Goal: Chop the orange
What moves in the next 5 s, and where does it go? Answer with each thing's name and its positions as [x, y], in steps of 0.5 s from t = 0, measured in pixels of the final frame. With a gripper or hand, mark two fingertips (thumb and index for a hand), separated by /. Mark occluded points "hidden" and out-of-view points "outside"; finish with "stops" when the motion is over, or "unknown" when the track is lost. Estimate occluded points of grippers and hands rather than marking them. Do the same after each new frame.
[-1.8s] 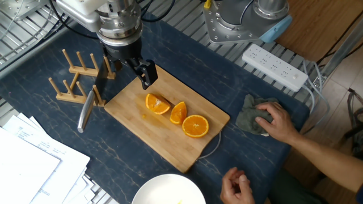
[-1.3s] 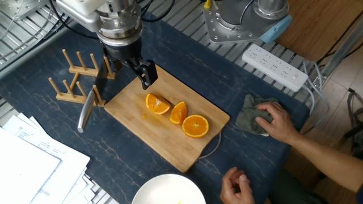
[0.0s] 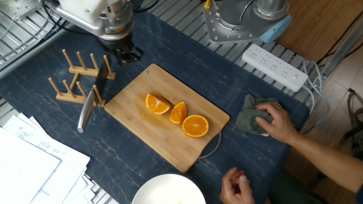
gripper: [123, 61]/[123, 61] [117, 62]/[116, 62] [121, 64]/[120, 64] [121, 67]/[121, 67] [113, 72]/[106, 70] [103, 75]/[95, 73] [101, 73]/[92, 72] [104, 75]/[96, 74] [103, 79]/[95, 78] [102, 82]/[96, 81] [100, 83]/[99, 83]

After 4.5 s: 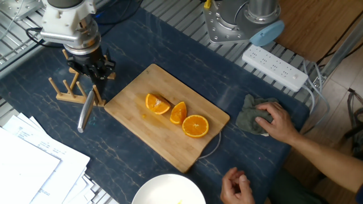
steel cleaver knife: [95, 93] [92, 87] [90, 81] [100, 69] [120, 72] [137, 85] [136, 93] [132, 97] [125, 95] [118, 94] [116, 94]
hand on the left: [242, 176]/[236, 168] [242, 176]/[236, 168] [242, 176]/[236, 168] [243, 176]/[237, 168] [244, 176]/[237, 168] [244, 176]/[237, 168] [244, 175]/[238, 168] [243, 173]/[234, 166] [238, 166]/[215, 158] [233, 158]/[196, 149] [229, 167]/[193, 157]
gripper: [102, 82]/[96, 81] [100, 83]/[98, 83] [98, 77]/[98, 77] [98, 51]/[97, 51] [131, 55]/[131, 55] [143, 72]/[142, 72] [142, 85]/[141, 85] [135, 90]/[134, 90] [126, 88]/[126, 88] [122, 88]/[121, 87] [120, 87]/[120, 87]

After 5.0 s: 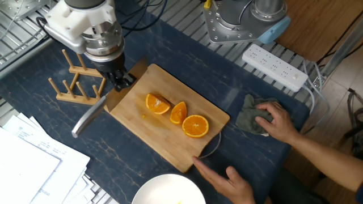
steel cleaver knife: [116, 94] [120, 94] [134, 93] [148, 94] [149, 97] [148, 100] [148, 101] [148, 101] [149, 98] stops
hand on the left: [229, 167]/[193, 157] [232, 172]/[199, 159] [234, 173]/[202, 160] [234, 172]/[203, 160] [234, 172]/[204, 159] [235, 173]/[203, 160] [259, 157]/[226, 140] [277, 144]/[246, 124] [259, 157]/[231, 139] [241, 168]/[225, 153] [238, 169]/[225, 156]
gripper: [120, 87]/[120, 87] [117, 88]/[117, 88] [138, 86]/[138, 86] [154, 88]/[153, 88] [154, 91]/[154, 91] [153, 95]/[153, 94] [153, 97]/[153, 97] [153, 96]/[153, 96] [155, 92]/[154, 92] stops

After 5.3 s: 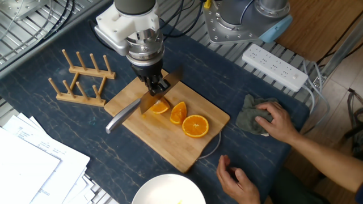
steel cleaver knife: [150, 97] [148, 99] [148, 100] [148, 102] [148, 103] [149, 104] [143, 105] [141, 105] [140, 104] [142, 94] [126, 79]
orange piece: [153, 101] [152, 102] hidden hidden hidden hidden hidden hidden [142, 102] stops
orange piece: [161, 105] [160, 106] [160, 106] [160, 106] [160, 106] [161, 105] [155, 107] [155, 110] [157, 113] stops
hand on the left: [238, 169]/[225, 156] [238, 169]/[225, 156] [238, 169]/[225, 156] [238, 169]/[225, 156] [238, 169]/[225, 156] [238, 169]/[225, 156] [238, 169]/[225, 156] [238, 169]/[225, 156] [239, 169]/[226, 156] [240, 167]/[228, 155] [242, 163]/[231, 153]
gripper: [154, 93]/[154, 93] [154, 94]/[153, 94] [152, 96]/[152, 95] [151, 98]/[151, 98] [151, 100]/[151, 100] [149, 102]/[148, 102] [146, 101]/[145, 101] [144, 104]/[143, 104] [142, 102]/[142, 102] [145, 90]/[145, 90] [132, 70]/[132, 69]

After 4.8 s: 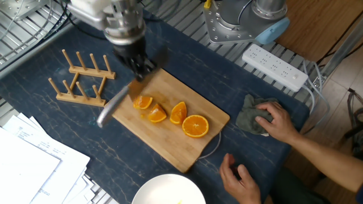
steel cleaver knife: [137, 84] [109, 70] [89, 66] [89, 75] [89, 81] [89, 88] [91, 90] [92, 91] [92, 90] stops
orange piece: [143, 102] [143, 102] [143, 102] [143, 102] [143, 102] [143, 102] hidden hidden hidden hidden [154, 105]
orange piece: [157, 114] [157, 114] [157, 114] hidden hidden hidden [171, 138] stops
hand on the left: [240, 165]/[230, 154] [244, 160]/[233, 150] [229, 134]/[216, 136] [175, 113]/[156, 108] [157, 110]/[136, 104] [167, 126]/[144, 119] [157, 106]/[130, 105] [148, 95]/[124, 93] [170, 100]/[152, 95] [209, 108]/[196, 102] [247, 116]/[241, 110]
hand on the right: [256, 118]/[256, 107] [256, 117]/[256, 107] [257, 117]/[256, 107] [257, 117]/[255, 106] [257, 117]/[255, 106] [257, 117]/[255, 106] [257, 117]/[255, 106] [257, 117]/[255, 106] [258, 118]/[255, 106] [260, 120]/[255, 107] [262, 122]/[254, 107]
gripper: [143, 80]/[142, 80] [116, 56]/[115, 56] [98, 50]/[97, 50] [89, 60]/[89, 60] [95, 68]/[95, 68] [96, 76]/[95, 76] [99, 80]/[91, 79] [106, 82]/[89, 80] [109, 78]/[85, 76] [112, 77]/[84, 75] [116, 77]/[88, 75]

